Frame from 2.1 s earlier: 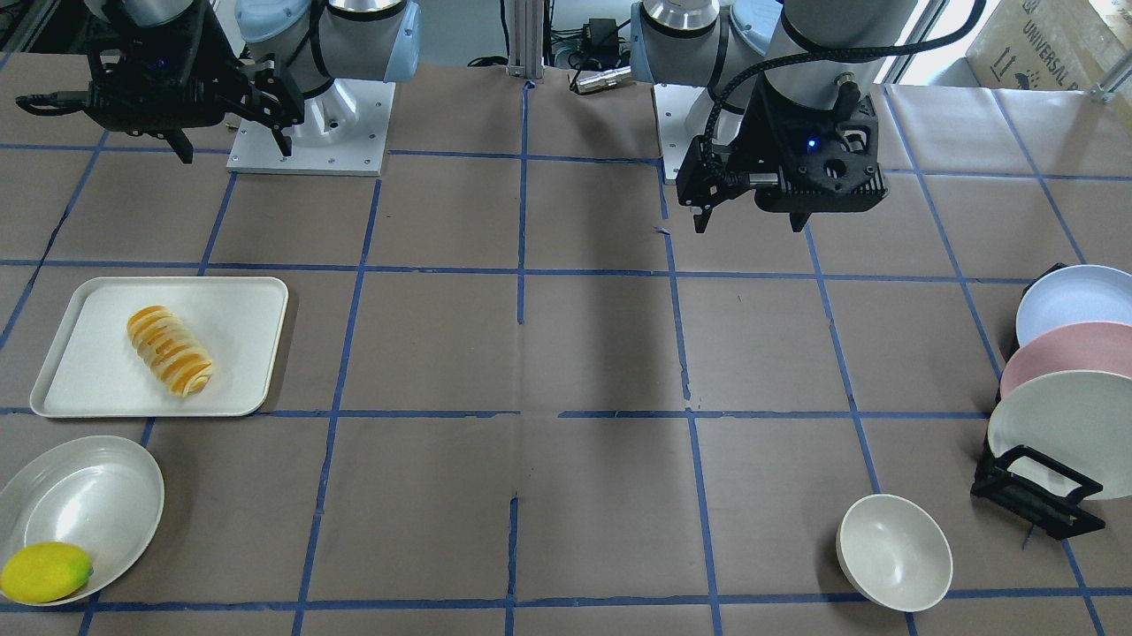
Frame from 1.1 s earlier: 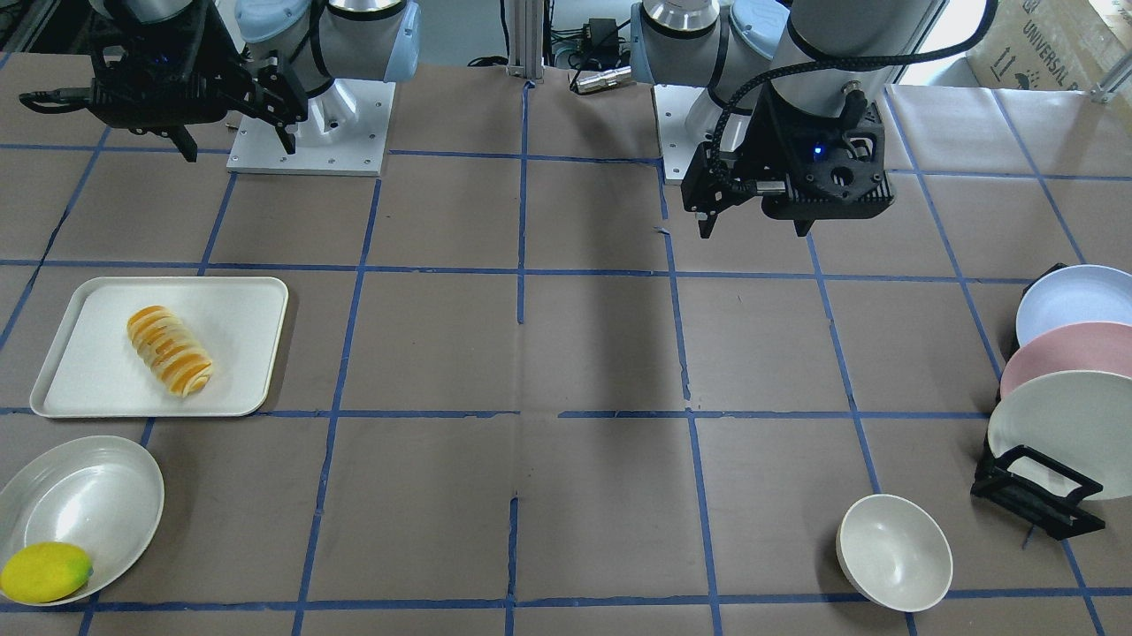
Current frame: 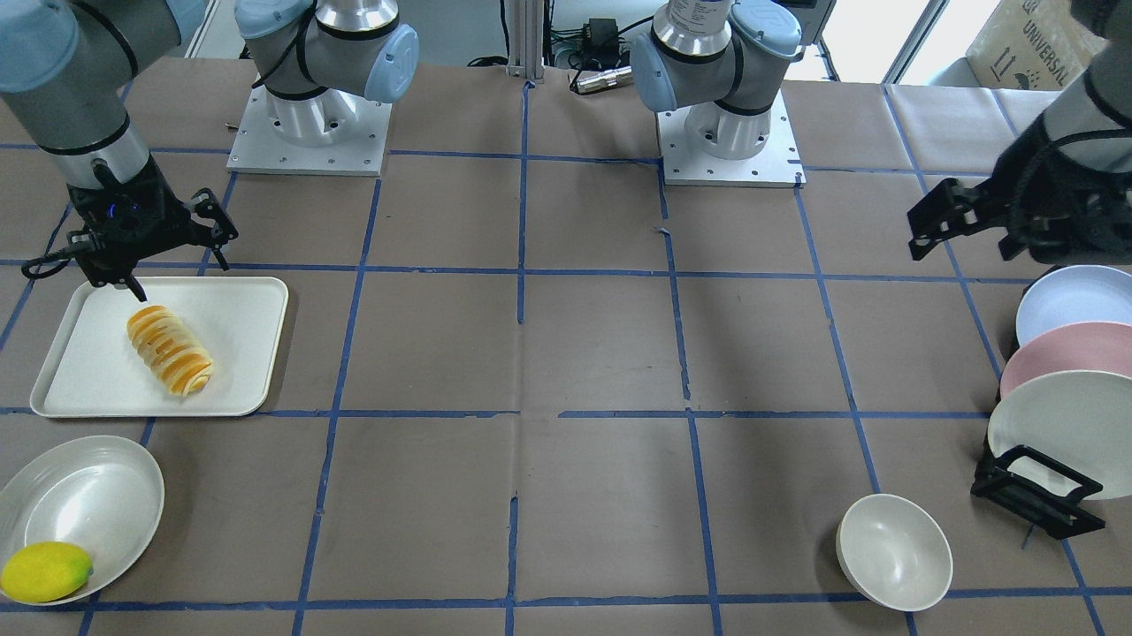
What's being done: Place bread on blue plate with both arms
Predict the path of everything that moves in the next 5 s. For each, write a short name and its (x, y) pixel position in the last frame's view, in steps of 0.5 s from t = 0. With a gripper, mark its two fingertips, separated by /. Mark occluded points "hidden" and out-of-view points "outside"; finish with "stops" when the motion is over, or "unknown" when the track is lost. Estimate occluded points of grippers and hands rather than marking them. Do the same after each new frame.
striped bread roll: (170, 350) (170, 350) (170, 350) (173, 348) (171, 323) (157, 269) (174, 226) (222, 194) (270, 162) (294, 145) (292, 145)
robot's left gripper: (994, 254)/(912, 254) outside/(1077, 214) outside outside outside outside outside outside stops
robot's right gripper: (229, 269)/(154, 296) (212, 314)/(150, 351) (204, 329)/(144, 369) (214, 337)/(159, 376) (202, 344)/(183, 355) (167, 284)/(158, 289) (185, 205)/(176, 208) (284, 167)/(274, 170) (306, 152)/(296, 155) stops

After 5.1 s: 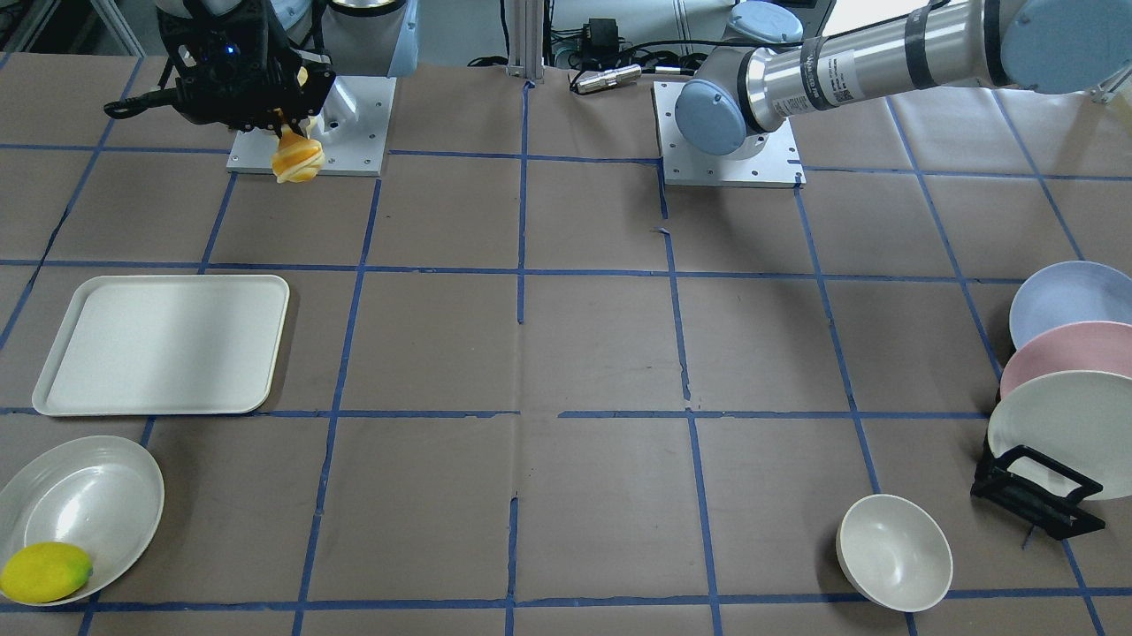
striped bread roll: (292, 145) (291, 142) (290, 141) (290, 141) (290, 141) (290, 141) (290, 141) (290, 141) (314, 181) (356, 252) (406, 325)
blue plate: (1084, 316) (1084, 316) (1090, 306) (1098, 290) (1101, 257) (1042, 194) (927, 234) (696, 323) (576, 378) (540, 407) (524, 421)
robot's left gripper: outside outside outside outside outside (1102, 227)/(1100, 226) (929, 298)/(926, 296) (727, 357)/(724, 357) (632, 388)/(629, 388) (605, 423)/(602, 422) (613, 431)/(587, 430)
robot's right gripper: (307, 144)/(298, 146) (305, 141)/(296, 144) (305, 141)/(296, 143) (306, 141)/(296, 143) (306, 141)/(297, 144) (306, 141)/(297, 144) (306, 142)/(297, 144) (306, 141)/(297, 144) (308, 144)/(299, 146) (350, 229)/(340, 231) (421, 342)/(412, 343)

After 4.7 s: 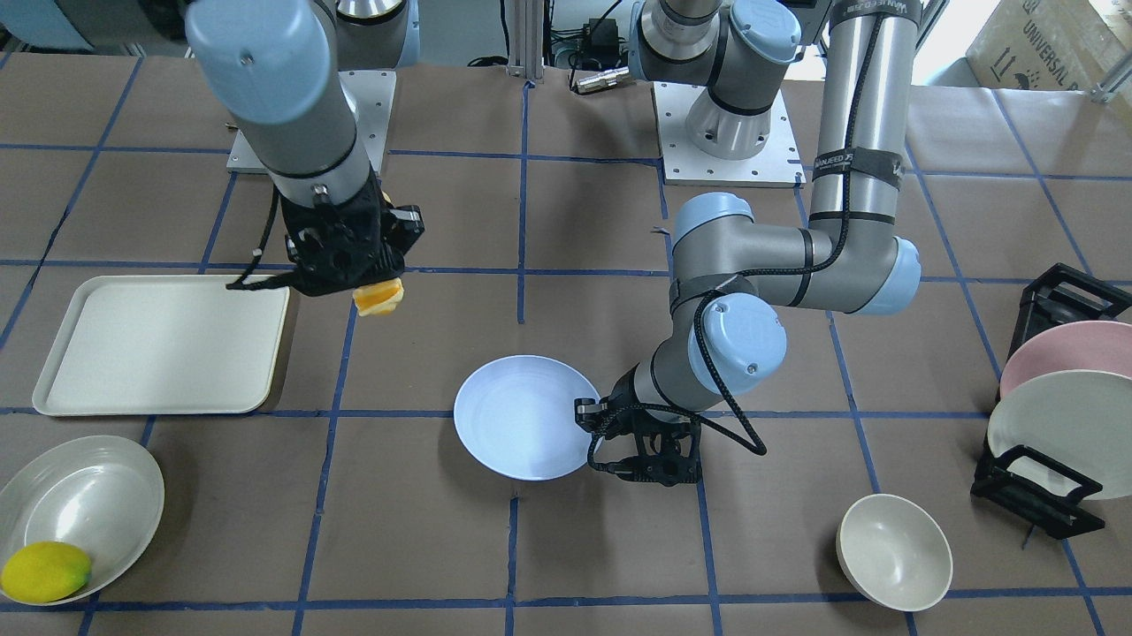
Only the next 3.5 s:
striped bread roll: (371, 277) (426, 351) (467, 403) (483, 416) (499, 428) stops
robot's left gripper: (603, 430)/(596, 429) (633, 427)/(587, 426) (736, 394)/(665, 387) (791, 330)/(709, 319) (808, 283)/(720, 272) stops
robot's right gripper: (383, 270)/(374, 272) (436, 371)/(429, 372) (485, 411)/(476, 412) (511, 413)/(474, 418) (508, 395)/(437, 409) (381, 329)/(297, 342) (290, 191)/(197, 194) (287, 169)/(195, 171)

